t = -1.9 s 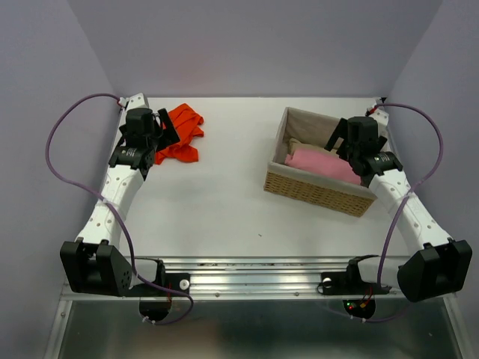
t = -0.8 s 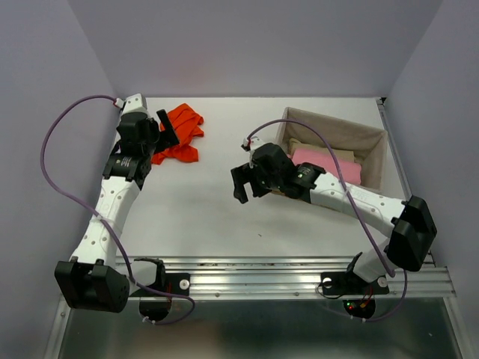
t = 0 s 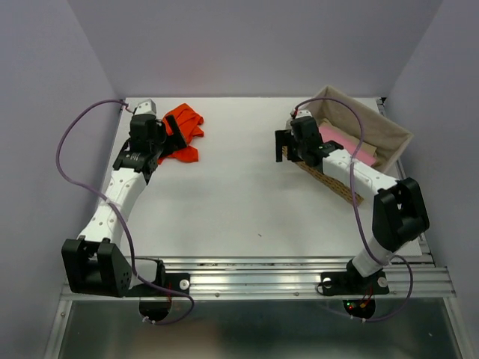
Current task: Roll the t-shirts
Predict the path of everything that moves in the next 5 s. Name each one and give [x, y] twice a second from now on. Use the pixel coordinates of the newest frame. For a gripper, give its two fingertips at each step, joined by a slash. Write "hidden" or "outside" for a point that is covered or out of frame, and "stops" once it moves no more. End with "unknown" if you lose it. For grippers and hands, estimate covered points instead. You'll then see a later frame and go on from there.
orange t-shirt: [180, 135] [180, 135] [180, 136] [180, 139] [194, 151] [211, 163] [219, 168] [217, 165] [205, 151] [192, 131] [222, 130]
wicker basket: [349, 144] [351, 141] [352, 141] [352, 141] [360, 137] [364, 135] stops
robot's left gripper: [161, 147]/[183, 139] [166, 156]/[186, 149] [180, 136]/[180, 136] [190, 122]/[190, 122] [225, 141]/[225, 141] [226, 157]/[243, 155] [179, 176]/[196, 167] [193, 179]/[193, 179] [173, 122]/[173, 122] [160, 83]/[160, 83] [162, 69]/[162, 69]
robot's right gripper: [280, 153]/[303, 151] [269, 158]/[292, 154] [268, 172]/[291, 169] [274, 158]/[298, 156] [283, 137]/[305, 137] [281, 143]/[302, 145] [245, 176]/[266, 173] [239, 191]/[246, 189] [226, 155]/[226, 155] [236, 113]/[236, 113] [278, 80]/[278, 80]

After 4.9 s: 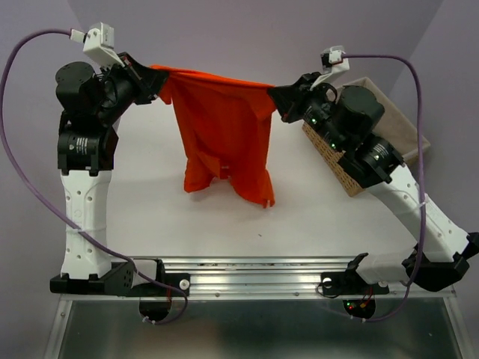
orange t-shirt: [223, 131] [216, 126] [236, 122] [222, 118] [202, 130] [225, 156] [236, 166] [237, 166] [232, 163] [217, 156] [210, 154]
robot's left gripper: [164, 71]/[164, 71] [149, 57]/[149, 57] [172, 69]/[172, 69] [150, 42]/[150, 42] [168, 33]/[168, 33] [207, 85]/[226, 81] [166, 132]/[187, 125] [172, 183]/[189, 174] [181, 157]/[181, 157] [171, 105]/[187, 97] [158, 146]/[173, 140]
robot's right gripper: [273, 84]/[273, 84] [285, 77]/[285, 77] [298, 74]/[298, 74] [279, 80]/[279, 80] [248, 115]/[248, 115] [270, 153]/[285, 158] [238, 199]/[259, 195] [223, 210]/[241, 206] [226, 213]/[226, 213] [203, 212]/[215, 208] [226, 201]/[240, 198]

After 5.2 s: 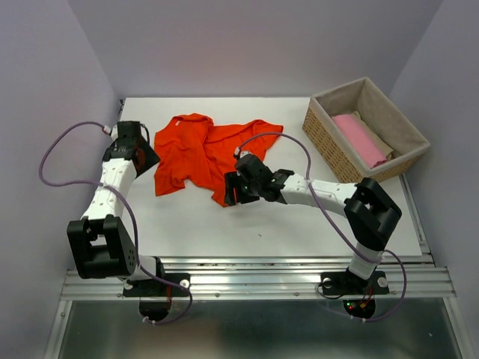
orange t-shirt: [210, 154] [210, 154] [211, 154] [212, 154] [211, 152] [213, 145] [230, 140] [238, 159] stops
robot's left gripper: [142, 172]/[155, 163] [152, 198]/[165, 185] [166, 182]/[166, 182] [159, 165]/[159, 165] [160, 166]/[160, 166] [152, 108]/[152, 108] [155, 155]/[160, 152] [155, 191]/[168, 180] [162, 209]/[179, 196] [175, 198]/[187, 188] [189, 191]/[189, 191]
robot's right gripper: [226, 200]/[239, 197] [225, 200]/[239, 197] [224, 197]/[239, 194] [207, 195]/[223, 188] [219, 194]/[219, 194] [264, 114]/[264, 114] [303, 163]/[304, 163] [299, 190]/[313, 194] [293, 190]/[308, 195] [288, 187]/[309, 195] [291, 193]/[309, 205]

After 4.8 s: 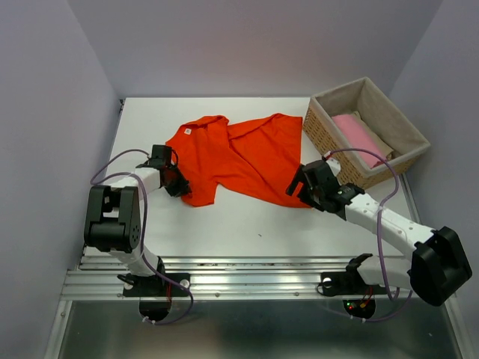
orange t-shirt: [239, 159] [239, 158] [239, 158] [240, 158] [241, 152] [215, 131] [206, 124] [196, 143] [220, 164] [231, 147] [230, 129]
robot's left gripper: [189, 191]/[190, 191] [185, 178]/[185, 178] [185, 178]/[185, 178] [185, 178]/[185, 178] [181, 168]/[181, 168] [144, 80]/[144, 80] [99, 58]/[99, 58] [39, 71]/[39, 71] [83, 93]/[83, 93] [112, 93]/[112, 93] [110, 94]/[110, 94]
robot's right gripper: [289, 189]/[309, 199] [295, 197]/[308, 214] [293, 192]/[299, 207] [297, 198]/[297, 200] [299, 188]/[299, 188] [299, 116]/[299, 116] [306, 81]/[306, 81] [365, 73]/[365, 73] [382, 76]/[382, 76] [345, 72]/[345, 72] [360, 72]/[360, 72]

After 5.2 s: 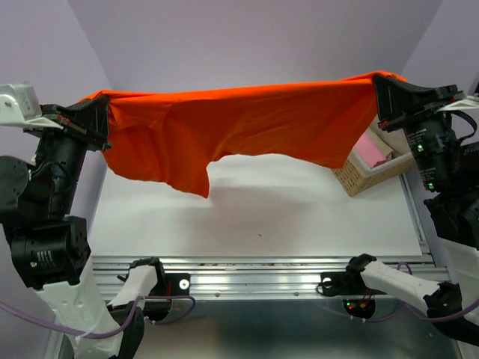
orange t-shirt: [232, 128] [233, 166] [225, 175] [219, 180] [220, 172] [221, 171] [223, 174] [224, 178] [226, 180] stops
robot's left gripper: [104, 91]/[104, 91] [94, 100]/[94, 100] [139, 135]/[139, 135] [152, 144]/[152, 144] [150, 134]/[150, 134] [155, 132]/[155, 132] [168, 148]/[168, 148] [171, 159]/[171, 159] [173, 166]/[173, 166] [176, 183]/[183, 173] [165, 180]/[173, 169]
robot's right gripper: [384, 69]/[384, 69] [384, 61]/[384, 61] [285, 78]/[285, 78] [260, 101]/[260, 101] [262, 91]/[262, 91] [264, 91]/[264, 91] [270, 105]/[270, 105] [273, 106]/[273, 106] [279, 121]/[279, 121] [283, 128]/[283, 128] [279, 128]/[291, 131]

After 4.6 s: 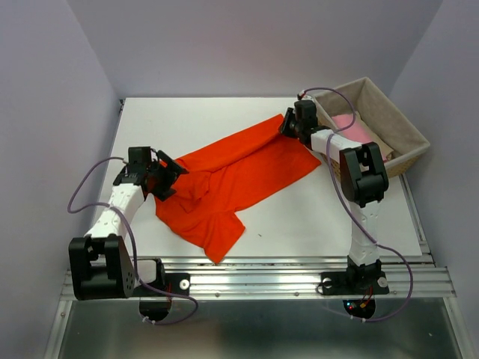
robot's left gripper: [175, 189]/[187, 172] [163, 182]/[169, 174] [143, 182]/[155, 168] [151, 180]/[159, 171] [156, 178]/[157, 176] [156, 176]/[156, 176] [154, 175]/[154, 175] [157, 190]/[157, 190] [154, 200]/[160, 191] [142, 183]/[148, 175] [148, 184]/[148, 184]
robot's right gripper: [281, 128]/[285, 129] [277, 127]/[289, 129] [208, 175]/[218, 173] [205, 184]/[213, 183] [202, 189]/[206, 188] [206, 189]/[206, 189] [210, 185]/[210, 185] [216, 190]/[216, 190] [218, 190]/[223, 189] [244, 153]/[251, 153] [248, 137]/[254, 137]

